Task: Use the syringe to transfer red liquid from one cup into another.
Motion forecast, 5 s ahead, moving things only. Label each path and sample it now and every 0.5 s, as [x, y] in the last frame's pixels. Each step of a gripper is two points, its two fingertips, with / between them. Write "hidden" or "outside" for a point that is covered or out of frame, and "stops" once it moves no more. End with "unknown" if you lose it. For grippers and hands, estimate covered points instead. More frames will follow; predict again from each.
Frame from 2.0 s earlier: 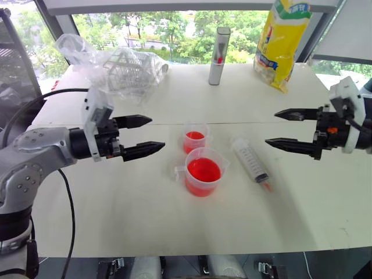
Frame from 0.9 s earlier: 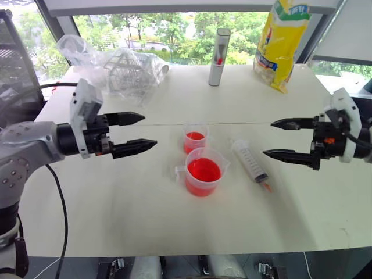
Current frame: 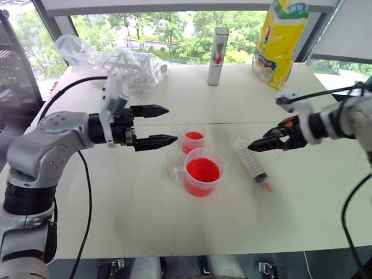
clear plastic syringe: [251, 160] [251, 160] [253, 158] [250, 137] [233, 117] [210, 133] [206, 136] [203, 142] stops
left gripper: [169, 111]/[178, 138] [170, 115]/[180, 142] [171, 114]/[181, 141] [170, 103]/[180, 130] [182, 84]/[189, 113] [192, 85]/[195, 116] [198, 93]/[201, 124] [200, 102]/[204, 131] [202, 110]/[206, 133] [207, 117]/[209, 121] [210, 113]/[212, 117]
right gripper: [260, 138]/[247, 148] [253, 152]/[240, 163] [255, 152]/[242, 160] [251, 129]/[238, 137] [235, 115]/[217, 126] [213, 128]/[196, 141] [208, 132]/[193, 144] [205, 137]/[191, 149] [204, 140]/[190, 152] [203, 141]/[190, 153] [206, 139]/[192, 151]

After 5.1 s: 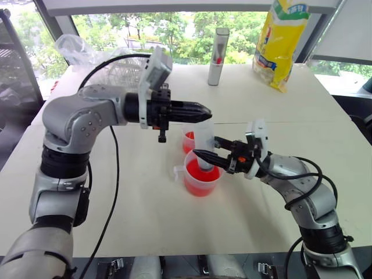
clear plastic syringe: [204, 144] [204, 144] [203, 144] [203, 144] [198, 149] [198, 124] [198, 95] [198, 66] [194, 87] [194, 94] [194, 97]
left gripper: [210, 112]/[212, 116] [210, 110]/[211, 114] [210, 109]/[211, 113] [210, 108]/[211, 112] [195, 88]/[204, 116] [182, 93]/[191, 116] [168, 96]/[179, 118] [154, 99]/[166, 120] [170, 73]/[184, 95] [184, 56]/[197, 75] [192, 59]/[199, 70]
right gripper: [206, 139]/[192, 151] [206, 141]/[193, 153] [206, 143]/[193, 155] [206, 144]/[193, 155] [201, 148]/[188, 160] [201, 126]/[187, 138] [200, 100]/[186, 111] [199, 74]/[185, 84] [195, 90]/[182, 100] [196, 97]/[183, 107] [196, 98]/[182, 108]

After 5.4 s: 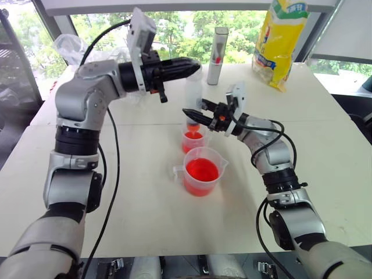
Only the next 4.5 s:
clear plastic syringe: [194, 98] [194, 102] [195, 104] [195, 103] [196, 96] [212, 69] [234, 70] [240, 103] [245, 137] [246, 159]
left gripper: [198, 62]/[201, 66] [198, 70]/[200, 74] [199, 74]/[201, 78] [197, 74]/[202, 81] [191, 71]/[206, 94] [172, 82]/[186, 103] [162, 100]/[175, 121] [162, 107]/[175, 128] [161, 113]/[175, 135] [159, 120]/[172, 141]
right gripper: [195, 99]/[182, 110] [196, 102]/[183, 112] [196, 102]/[184, 112] [197, 101]/[184, 110] [198, 92]/[185, 103] [214, 68]/[198, 76] [237, 68]/[221, 75] [244, 97]/[229, 103] [252, 125]/[237, 131] [264, 125]/[246, 138]

